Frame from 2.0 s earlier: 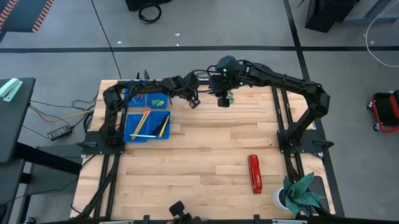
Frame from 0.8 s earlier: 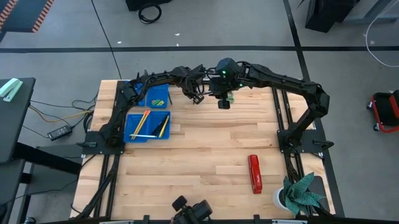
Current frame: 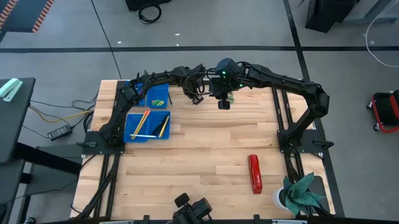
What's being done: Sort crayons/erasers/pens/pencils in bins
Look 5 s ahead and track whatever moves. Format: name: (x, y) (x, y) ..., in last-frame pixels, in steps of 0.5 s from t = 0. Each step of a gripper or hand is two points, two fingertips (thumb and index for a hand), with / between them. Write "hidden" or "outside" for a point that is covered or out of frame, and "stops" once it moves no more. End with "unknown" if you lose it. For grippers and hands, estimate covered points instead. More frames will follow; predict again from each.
dark gray crayon: hidden hidden (195, 99) (195, 99) (194, 99) (194, 101) (194, 103) (194, 107) (194, 112) (194, 117) (195, 118)
human hand: outside (180, 218)/(182, 208) (180, 216)/(181, 205) (185, 217)/(188, 207) (178, 212)/(179, 202) (174, 211)/(175, 201) (171, 210)/(172, 201) outside outside outside outside
robot's left gripper: (194, 97)/(194, 97) (195, 93)/(195, 93) (190, 95)/(190, 95) (194, 97)/(194, 98) (199, 98)/(198, 98) (198, 98)/(198, 98) (193, 98)/(193, 98) (187, 103)/(187, 103) (183, 119)/(183, 119) (183, 109)/(183, 109) (176, 97)/(176, 98)
robot's right gripper: (209, 97)/(209, 92) (210, 97)/(209, 92) (210, 97)/(210, 93) (210, 97)/(210, 93) (210, 97)/(210, 93) (210, 97)/(210, 93) (210, 97)/(209, 93) (210, 97)/(210, 93) (210, 97)/(210, 93) (214, 115)/(214, 111) (207, 122)/(206, 118)

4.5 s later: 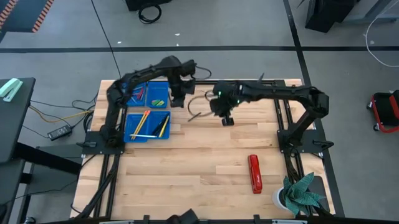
dark gray crayon: (194, 117) (195, 118) (195, 119) (196, 120) (196, 120) (196, 114) (196, 102) (193, 98) (190, 99) (190, 103) (189, 102)
robot's left gripper: (183, 109)/(183, 109) (176, 97)/(176, 98) (167, 97)/(167, 98) (171, 89)/(171, 90) (171, 89)/(171, 90) (170, 90)/(170, 90) (170, 79)/(170, 79) (177, 88)/(177, 90) (188, 90)/(187, 101) (192, 95)/(191, 107) (193, 98)/(193, 107)
robot's right gripper: (214, 115)/(214, 111) (207, 122)/(206, 118) (200, 120)/(198, 115) (199, 120)/(198, 116) (202, 118)/(201, 116) (200, 116)/(200, 115) (201, 104)/(201, 103) (200, 93)/(200, 91) (197, 99)/(197, 98) (198, 104)/(197, 102) (196, 103)/(196, 102)

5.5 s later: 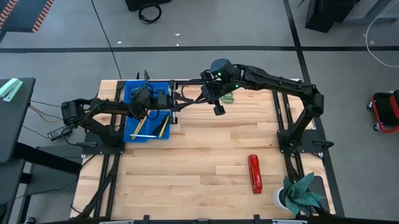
dark gray crayon: (189, 102) (193, 98) (176, 82) hidden hidden hidden (135, 99) (135, 99) (135, 99) (135, 99) hidden
robot's left gripper: (193, 102)/(193, 103) (192, 96)/(192, 98) (176, 81)/(177, 82) (154, 74)/(155, 74) (145, 80)/(146, 81) (138, 89)/(140, 91) (140, 87)/(142, 89) (161, 87)/(162, 89) (167, 88)/(168, 89) (174, 91)/(174, 92) (176, 96)/(175, 99)
robot's right gripper: (197, 103)/(196, 102) (201, 105)/(200, 102) (210, 107)/(209, 104) (217, 123)/(216, 120) (211, 124)/(211, 121) (211, 128)/(210, 125) (206, 125)/(205, 122) (198, 117)/(198, 114) (192, 105)/(193, 102) (199, 112)/(200, 109) (211, 120)/(211, 117)

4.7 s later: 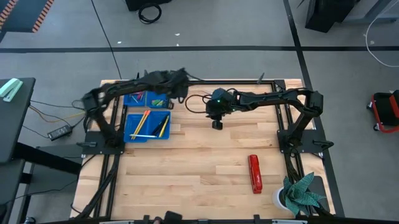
human hand: (160, 223)/(157, 220) (163, 223)/(161, 217) (166, 222)/(164, 215) (167, 221)/(167, 212) (168, 221)/(167, 211) (168, 220)/(167, 211) outside outside outside outside outside
robot's left gripper: (176, 91)/(176, 93) (177, 97)/(175, 101) (178, 98)/(175, 104) (173, 98)/(170, 104) (173, 99)/(169, 105) (172, 99)/(169, 103) (173, 101)/(172, 102) (180, 102)/(179, 102) (192, 114)/(192, 114) (190, 128)/(190, 128) (172, 111)/(172, 112)
robot's right gripper: (206, 117)/(206, 114) (214, 123)/(214, 120) (227, 132)/(226, 129) (227, 133)/(226, 130) (227, 133)/(226, 130) (227, 133)/(226, 130) (230, 134)/(229, 131) (233, 135)/(233, 132) (233, 124)/(233, 121) (232, 116)/(232, 112) (230, 128)/(230, 125)

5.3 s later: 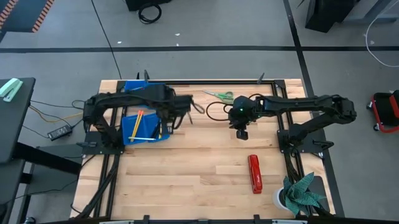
blue bin with pencils: (133, 129) (133, 129) (134, 129) (134, 128) (134, 125) (135, 121) stops
robot's left gripper: (168, 118)/(168, 118) (162, 132)/(162, 132) (169, 135)/(169, 136) (159, 142)/(159, 142) (152, 138)/(152, 138) (151, 139)/(151, 139) (157, 139)/(157, 139) (166, 118)/(166, 118) (176, 94)/(176, 95) (175, 91)/(175, 92) (168, 98)/(168, 99)
robot's right gripper: (229, 128)/(229, 125) (227, 127)/(227, 124) (227, 127)/(227, 124) (228, 128)/(228, 124) (228, 128)/(228, 124) (228, 128)/(228, 124) (228, 128)/(228, 124) (217, 120)/(217, 117) (198, 123)/(199, 120) (184, 123)/(185, 120) (191, 121)/(193, 119)

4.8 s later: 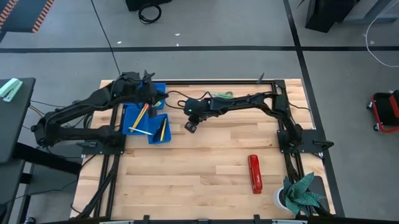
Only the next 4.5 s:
robot's left gripper: (168, 96)/(169, 97) (168, 100)/(169, 101) (168, 99)/(168, 100) (167, 99)/(167, 99) (167, 98)/(167, 99) (168, 97)/(168, 98) (168, 97)/(168, 98) (168, 96)/(168, 97) (163, 90)/(164, 91) (161, 91)/(161, 93)
robot's right gripper: (189, 120)/(190, 118) (189, 119)/(191, 116) (189, 119)/(192, 116) (188, 120)/(191, 118) (189, 122)/(192, 120) (190, 121)/(192, 119) (191, 120)/(192, 119) (186, 120)/(187, 119) (186, 117)/(186, 115) (183, 113)/(183, 112)

